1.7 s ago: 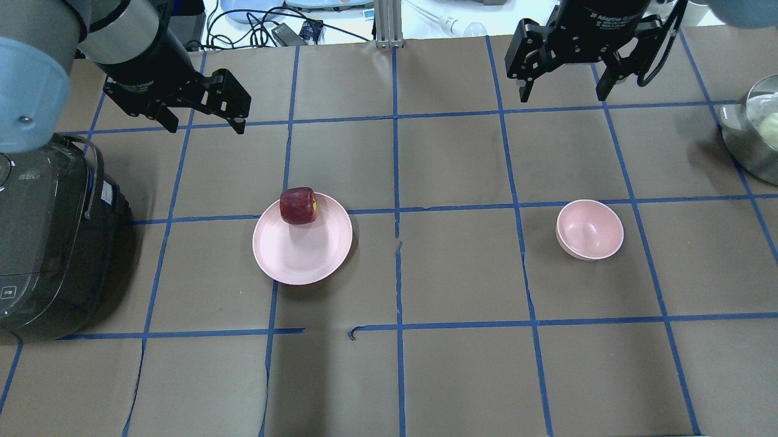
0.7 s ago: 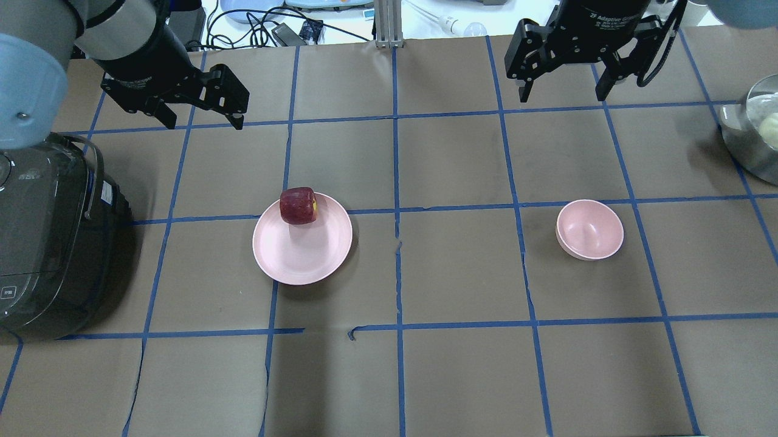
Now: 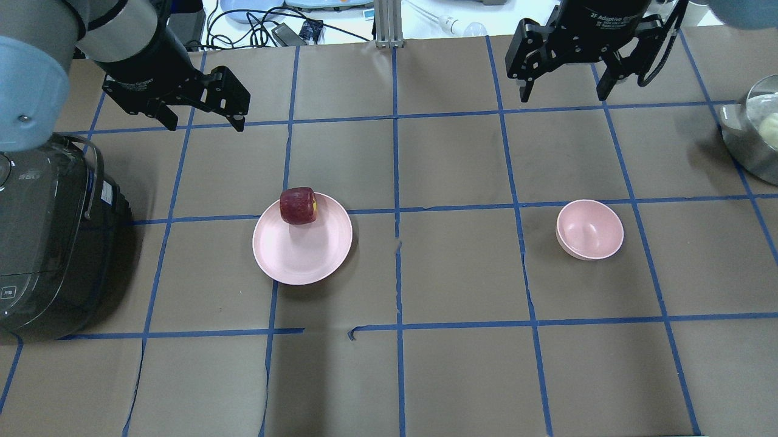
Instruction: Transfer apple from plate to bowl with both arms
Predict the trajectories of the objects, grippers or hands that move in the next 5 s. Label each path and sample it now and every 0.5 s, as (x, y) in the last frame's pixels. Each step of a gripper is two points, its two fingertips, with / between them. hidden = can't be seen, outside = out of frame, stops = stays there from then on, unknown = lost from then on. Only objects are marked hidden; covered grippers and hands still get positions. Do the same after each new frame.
red apple: (299, 205) (299, 205) (299, 205) (299, 205) (299, 205) (299, 205) (299, 205) (299, 205) (300, 205) (301, 203) (301, 181)
small pink bowl: (590, 229) (590, 229) (590, 229) (590, 229) (590, 229) (590, 229) (590, 229) (590, 229) (590, 230) (586, 229) (534, 221)
robot's left gripper: (178, 126)/(240, 126) (181, 126)/(242, 125) (181, 126)/(242, 126) (183, 130)/(243, 129) (209, 144)/(262, 142) (248, 174)/(293, 169) (258, 181)/(301, 177) (274, 190)/(315, 183) (282, 199)/(322, 193) (291, 205)/(320, 201) (292, 184)/(321, 180)
robot's right gripper: (526, 95)/(597, 95) (526, 95)/(597, 95) (526, 95)/(597, 95) (526, 96)/(597, 95) (526, 96)/(597, 95) (529, 100)/(598, 99) (574, 135)/(635, 133) (592, 200)/(640, 202) (597, 229)/(627, 229) (616, 231)/(619, 231) (585, 215)/(588, 215)

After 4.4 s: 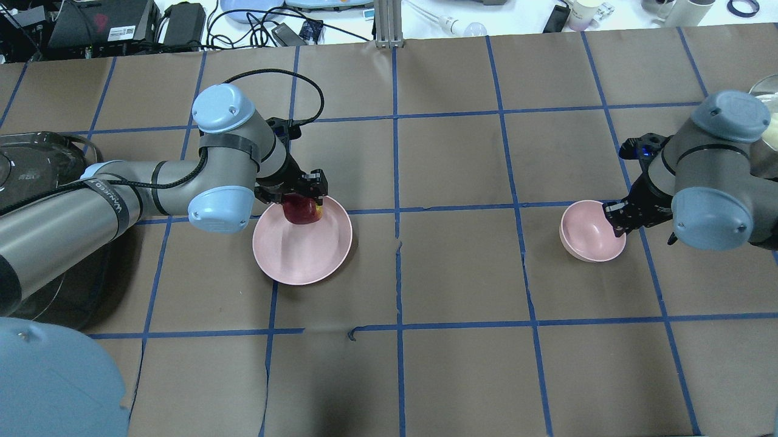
red apple: (301, 206) (301, 184) (301, 164) (301, 154) (301, 154) (354, 170) (407, 186) (455, 203) (466, 220) (465, 229) (465, 231)
small pink bowl: (593, 231) (541, 222) (493, 221) (469, 231) stops
robot's left gripper: (289, 205)/(322, 200) (292, 187)/(321, 183) (290, 161)/(322, 156) (288, 154)/(321, 148) (289, 154)/(322, 148) (333, 149)/(366, 141) (402, 169)/(436, 158) (439, 201)/(473, 192) (451, 217)/(484, 207) (450, 226)/(481, 217) (440, 213)/(486, 200)
robot's right gripper: (615, 232)/(620, 232) (595, 216)/(597, 216) (514, 224)/(516, 225) (494, 233)/(498, 234) (498, 184)/(536, 190) (532, 121)/(596, 128) (550, 114)/(624, 122) (549, 105)/(621, 110) (555, 105)/(628, 109) stops

